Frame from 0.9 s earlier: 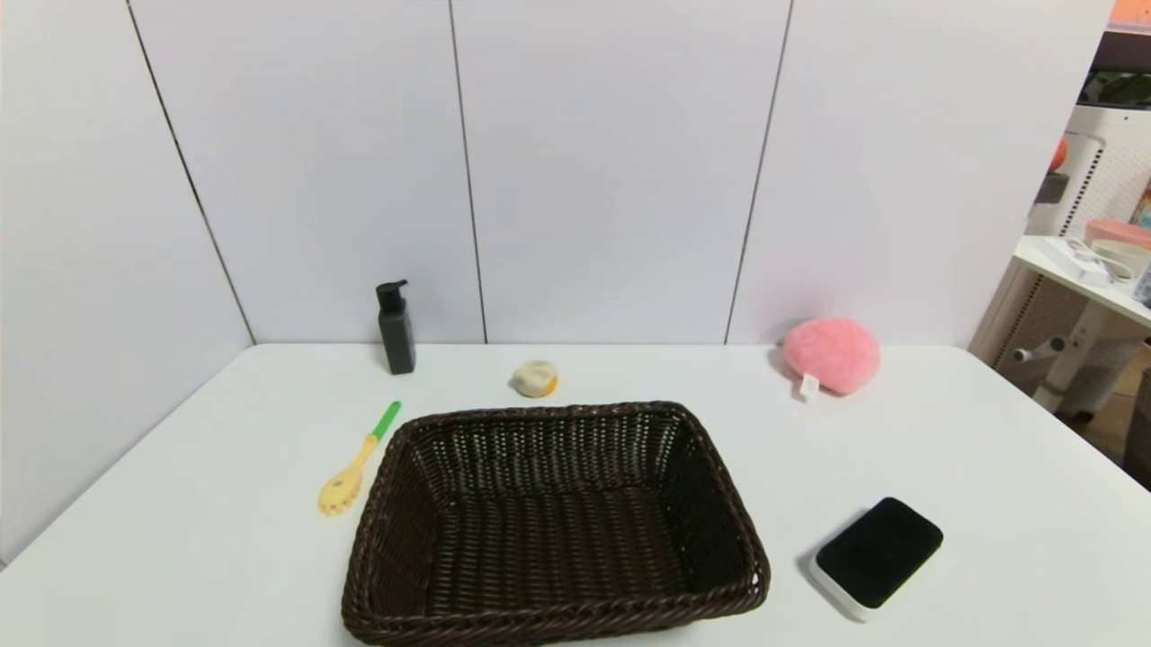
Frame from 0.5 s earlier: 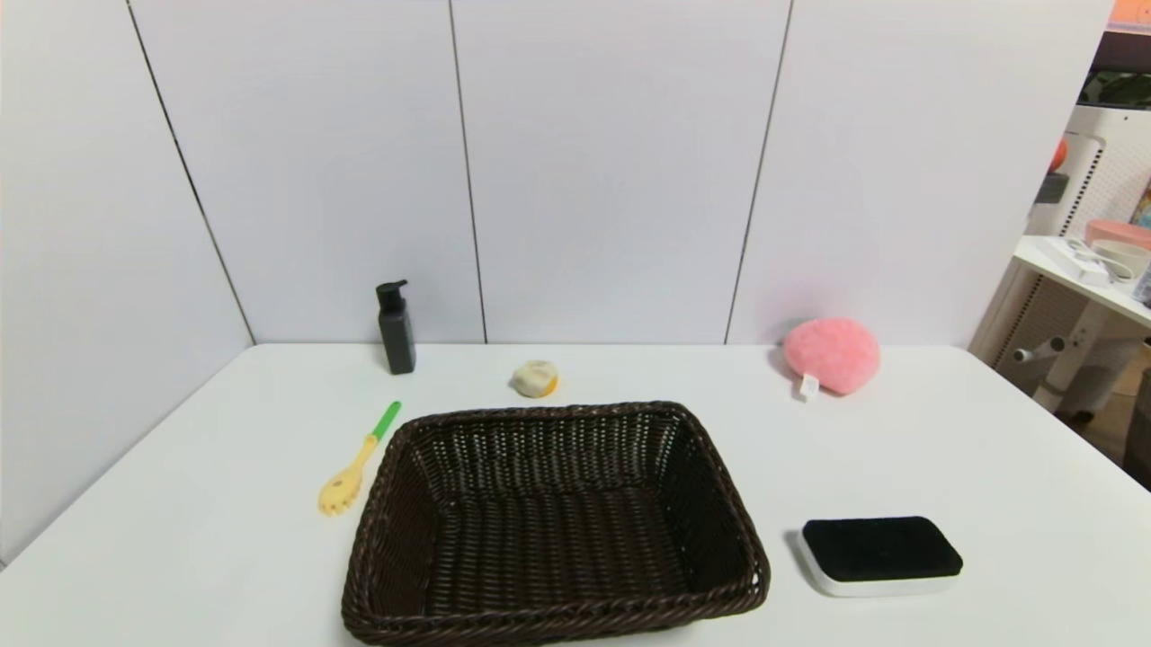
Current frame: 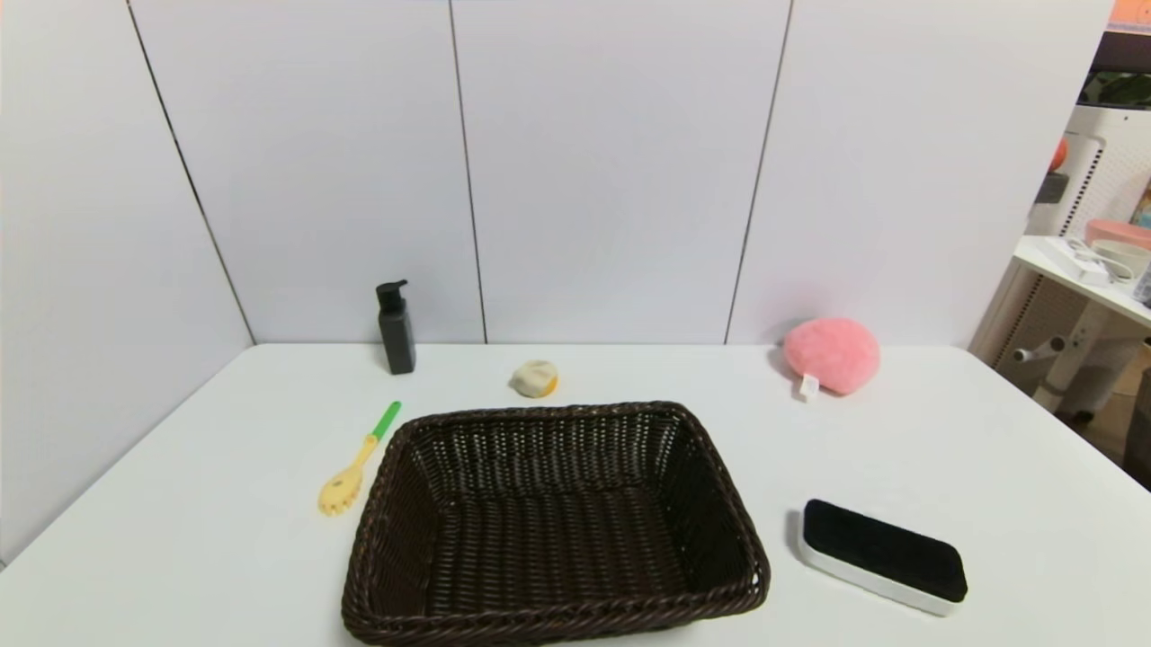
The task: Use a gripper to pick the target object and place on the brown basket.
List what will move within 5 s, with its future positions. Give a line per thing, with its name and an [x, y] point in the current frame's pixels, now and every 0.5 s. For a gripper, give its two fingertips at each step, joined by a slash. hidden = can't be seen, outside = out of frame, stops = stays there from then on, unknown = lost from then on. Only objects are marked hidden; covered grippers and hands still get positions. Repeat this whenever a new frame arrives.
black pump bottle: [396, 331] [396, 331] [396, 331] [396, 331] [396, 331] [398, 326] [391, 310] [402, 289] [440, 341] [489, 459] [523, 547]
black robot gripper: outside [122, 570]/[129, 579] [266, 277]/[273, 284] [388, 286]/[403, 291] [382, 314]/[426, 318] [386, 325]/[424, 328] [381, 314]/[409, 317] [393, 292]/[424, 300] [434, 330]/[472, 355] [484, 423]/[534, 474] [519, 479]/[584, 558]

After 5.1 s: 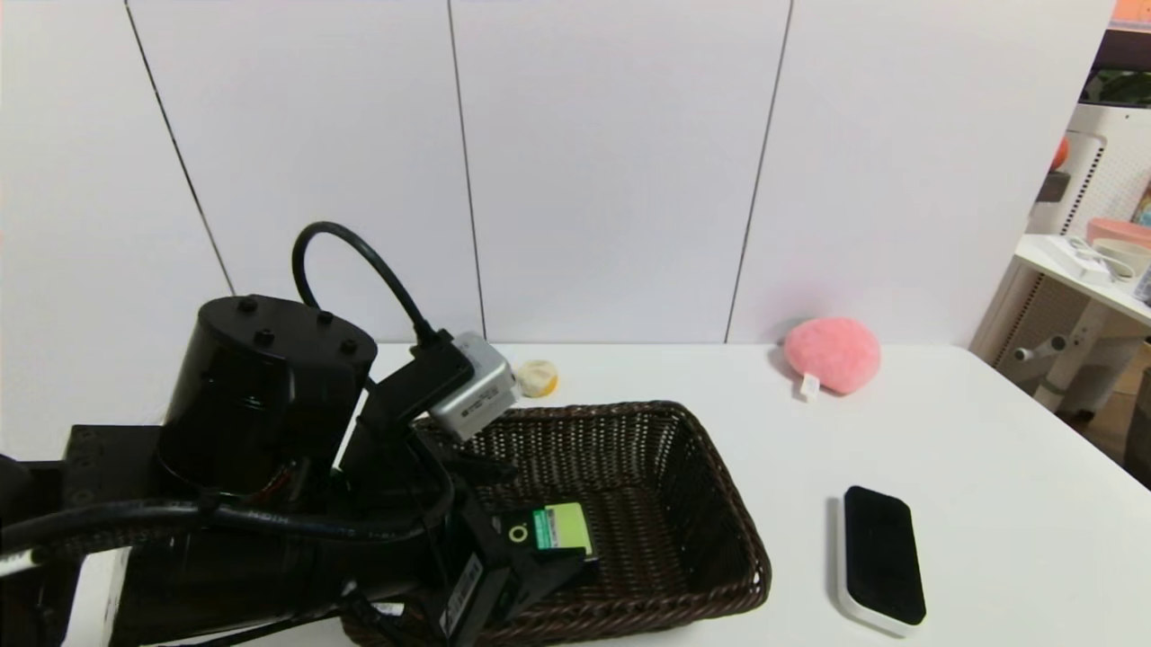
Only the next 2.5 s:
black robot gripper: [518, 473]/[586, 557] [318, 516]/[394, 610] [198, 543]/[279, 642] outside outside outside

